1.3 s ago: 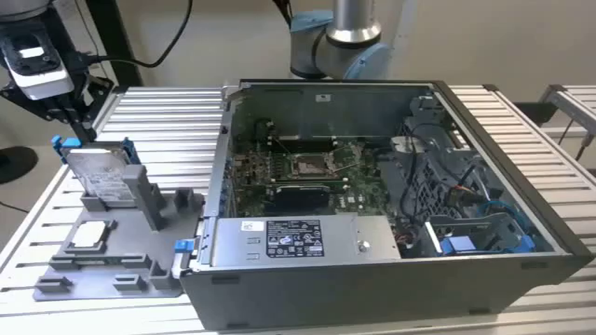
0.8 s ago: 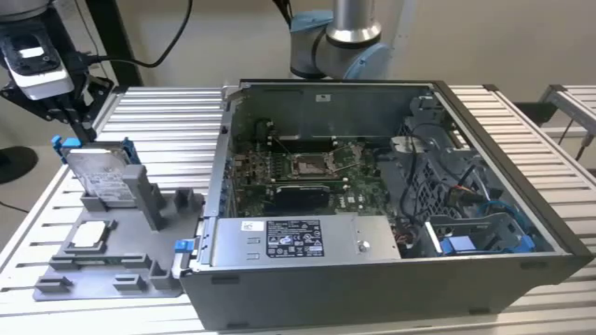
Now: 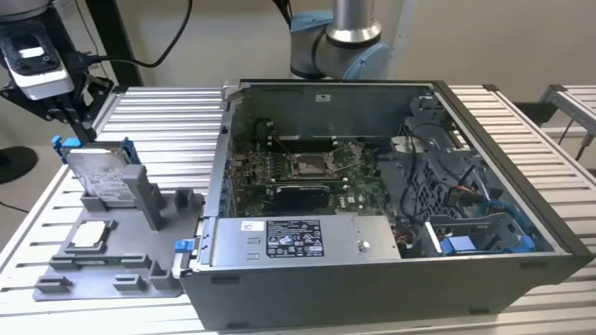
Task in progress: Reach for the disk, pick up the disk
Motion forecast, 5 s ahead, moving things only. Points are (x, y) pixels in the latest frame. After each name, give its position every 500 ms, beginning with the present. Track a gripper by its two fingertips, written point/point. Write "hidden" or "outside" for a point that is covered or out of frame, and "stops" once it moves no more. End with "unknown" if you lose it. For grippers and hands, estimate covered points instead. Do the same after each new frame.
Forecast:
gripper: (92, 140)/(92, 140) (94, 134)/(94, 134) (87, 131)/(87, 131) (75, 131)/(75, 131) (70, 131)/(70, 131) stops

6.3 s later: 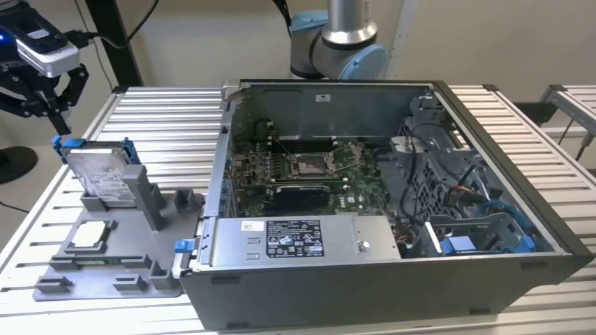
gripper: (66, 132)/(66, 132) (66, 132)/(66, 132) (65, 132)/(65, 132) (64, 132)/(64, 132) (64, 132)/(64, 132) (63, 132)/(63, 132) (63, 133)/(63, 133) (65, 133)/(65, 133) (68, 133)/(68, 133) (68, 133)/(68, 133) (79, 118)/(50, 141)

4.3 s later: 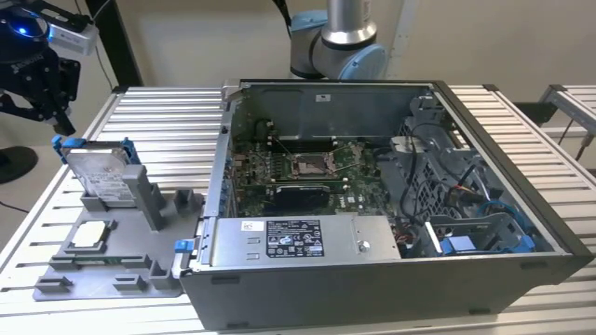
gripper: (68, 133)/(68, 133) (68, 133)/(68, 133) (85, 110)/(40, 145) (85, 110)/(40, 145) (85, 110)/(40, 145) (87, 113)/(43, 149) (87, 116)/(47, 153) (87, 117)/(49, 154) (88, 118)/(50, 155) (90, 123)/(53, 160) (92, 127)/(56, 164)

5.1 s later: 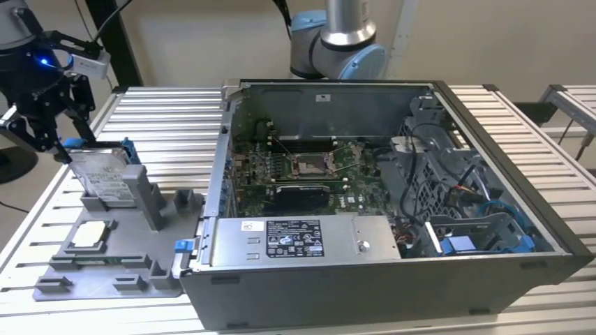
gripper: (93, 128)/(57, 165) (94, 131)/(59, 168) (96, 134)/(61, 171) (97, 137)/(65, 174) (97, 139)/(69, 177) (98, 142)/(73, 179) (99, 144)/(76, 182) (101, 145)/(78, 183) (103, 147)/(81, 185) stops

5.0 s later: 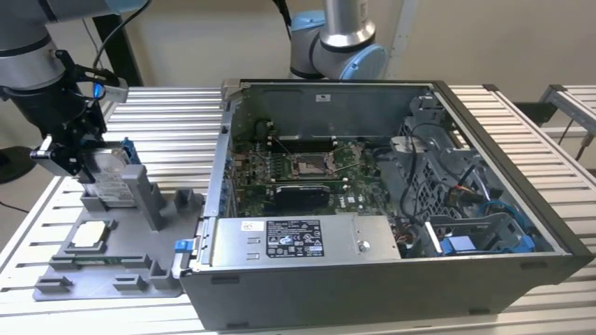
gripper: (105, 148)/(84, 186) (105, 148)/(84, 186) (105, 147)/(84, 185) (105, 147)/(84, 185) (99, 169)/(99, 169) stops

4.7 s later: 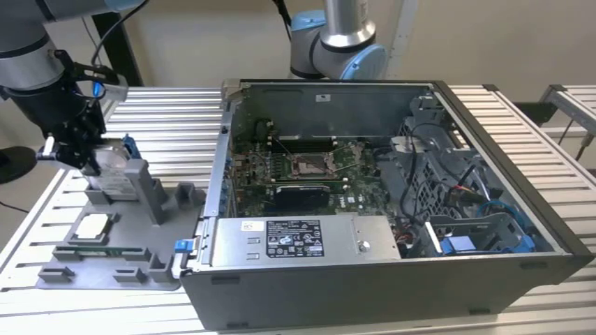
hard disk in blue caddy: (105, 167) (104, 164) (103, 160) (101, 155) (100, 151) (99, 146) (97, 140) (96, 135) (94, 129) (93, 123) (91, 117)
gripper: (99, 167)/(99, 167) (97, 163)/(97, 163) (94, 158)/(94, 158) (92, 154)/(92, 154) (89, 149)/(89, 149) (86, 144)/(86, 144) (83, 139)/(83, 139) (79, 133)/(79, 133) (76, 128)/(76, 128) (73, 122)/(73, 122) (70, 117)/(70, 117)

